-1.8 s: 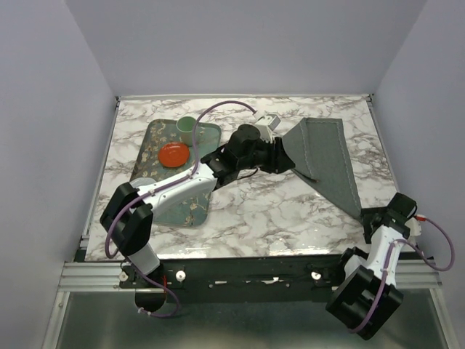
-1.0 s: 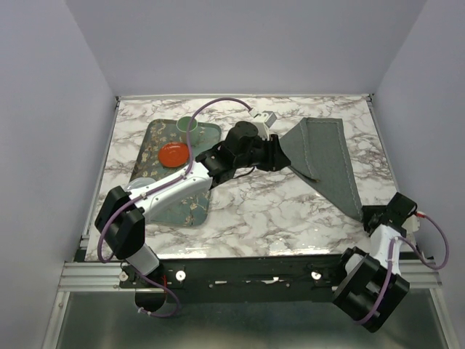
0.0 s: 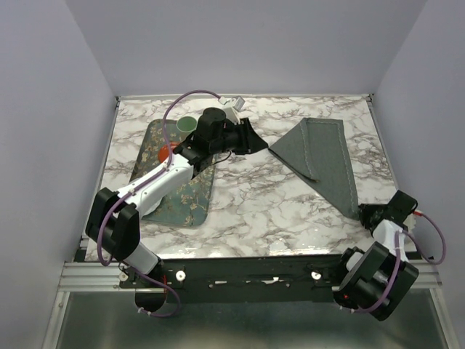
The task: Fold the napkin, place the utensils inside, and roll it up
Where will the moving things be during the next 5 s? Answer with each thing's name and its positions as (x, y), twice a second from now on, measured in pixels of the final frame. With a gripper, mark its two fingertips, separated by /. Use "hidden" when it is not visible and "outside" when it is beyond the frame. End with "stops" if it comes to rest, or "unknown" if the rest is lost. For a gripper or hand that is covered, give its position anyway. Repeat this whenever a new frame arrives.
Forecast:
dark grey cloth napkin: (322, 160) (322, 160) (322, 160) (321, 159) (318, 155) (313, 150) stops
robot's right gripper: (360, 208)/(360, 214) (359, 202)/(362, 226) (356, 211)/(359, 229) (356, 222)/(356, 222) (346, 184)/(346, 184) (315, 153)/(315, 153) (310, 144)/(310, 144) (321, 143)/(321, 143) (307, 147)/(307, 147) (292, 147)/(292, 147) (285, 144)/(285, 144)

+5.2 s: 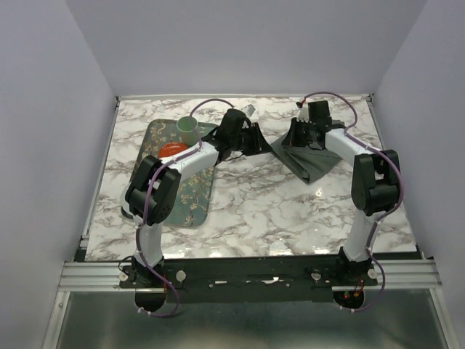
robot's left gripper: (268, 151)/(272, 150) (268, 151)/(272, 150) (274, 144)/(279, 143) (280, 148)/(285, 147) (281, 146)/(288, 144) (277, 149)/(286, 147) (282, 137)/(289, 136) (278, 145)/(285, 143) (279, 138)/(287, 136) (260, 130)/(268, 128) (251, 147)/(258, 145)
robot's right gripper: (282, 144)/(282, 144) (275, 147)/(280, 147) (296, 131)/(305, 133) (313, 161)/(317, 163) (319, 156)/(328, 161) (320, 135)/(330, 141) (307, 147)/(315, 150) (305, 169)/(309, 171) (299, 157)/(313, 159) (287, 167)/(305, 162) (287, 173)/(304, 166)

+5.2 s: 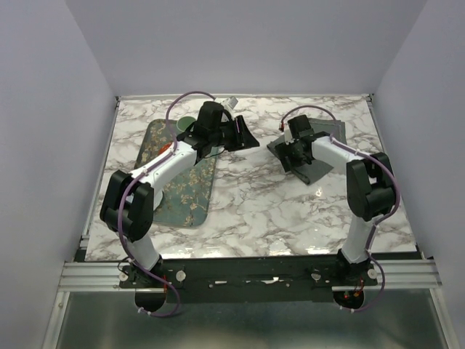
dark grey cloth napkin: (311, 148) (311, 148) (307, 151) (298, 162) (289, 174) stops
robot's left gripper: (252, 145)/(259, 143) (244, 141)/(250, 139) (241, 141)/(246, 139) (236, 139)/(242, 136) (233, 137)/(239, 135) stops
robot's right gripper: (286, 170)/(303, 162) (286, 171)/(301, 165) (281, 173)/(294, 168) (266, 185)/(279, 180) (259, 197)/(275, 192) (259, 193)/(275, 187) (259, 194)/(271, 189) (257, 189)/(268, 184) (258, 193)/(265, 189) (261, 193)/(268, 189) (262, 192)/(264, 191)

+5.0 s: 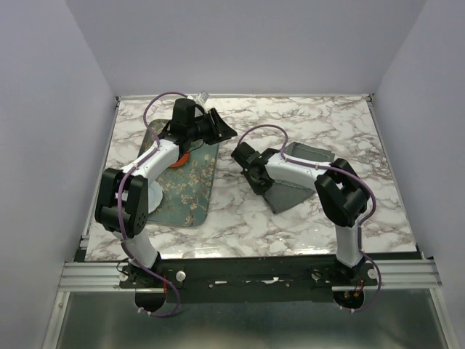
robot's left gripper: (231, 135)/(236, 133) (233, 137)/(238, 134) (245, 167)/(254, 163) (245, 181)/(257, 172) (250, 184)/(260, 177) (256, 183)/(262, 178) (258, 182)/(258, 182) stops

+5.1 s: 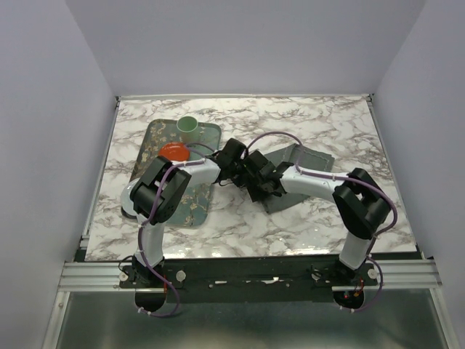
robot's left gripper: (257, 182)/(257, 182) (257, 183)/(257, 183) (257, 182)/(257, 182) (256, 181)/(256, 181) (251, 176)/(261, 170) (240, 172)/(257, 167) (236, 187)/(249, 183) (243, 187)/(257, 180) (247, 182)/(253, 180) (249, 181)/(249, 181) (250, 183)/(250, 183)
robot's right gripper: (255, 196)/(269, 190) (256, 195)/(269, 189) (255, 195)/(265, 190) (261, 190)/(263, 190) (259, 190)/(260, 189) (257, 191)/(258, 191) (259, 196)/(259, 196) (259, 197)/(259, 197) (259, 197)/(259, 197) (258, 197)/(259, 197) (256, 201)/(265, 198)

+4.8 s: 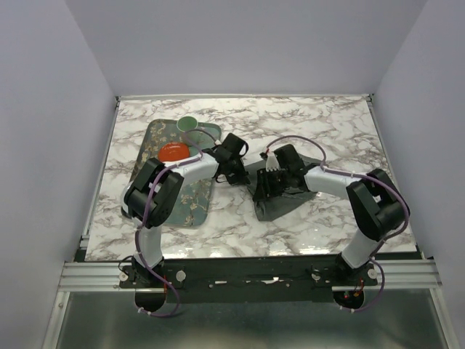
robot's left gripper: (249, 183)/(249, 183) (250, 184)/(250, 184) (249, 187)/(249, 187) (249, 187)/(249, 187) (248, 184)/(248, 184) (245, 183)/(247, 182) (234, 178)/(251, 175) (229, 194)/(248, 192) (243, 193)/(256, 186) (249, 190)/(249, 190) (249, 191)/(249, 191)
robot's right gripper: (254, 199)/(261, 197) (252, 209)/(265, 203) (252, 208)/(262, 203) (259, 205)/(259, 205) (256, 207)/(256, 207) (254, 207)/(254, 207) (258, 207)/(258, 207) (259, 206)/(259, 206) (260, 207)/(260, 207) (262, 202)/(262, 202) (249, 203)/(260, 197)

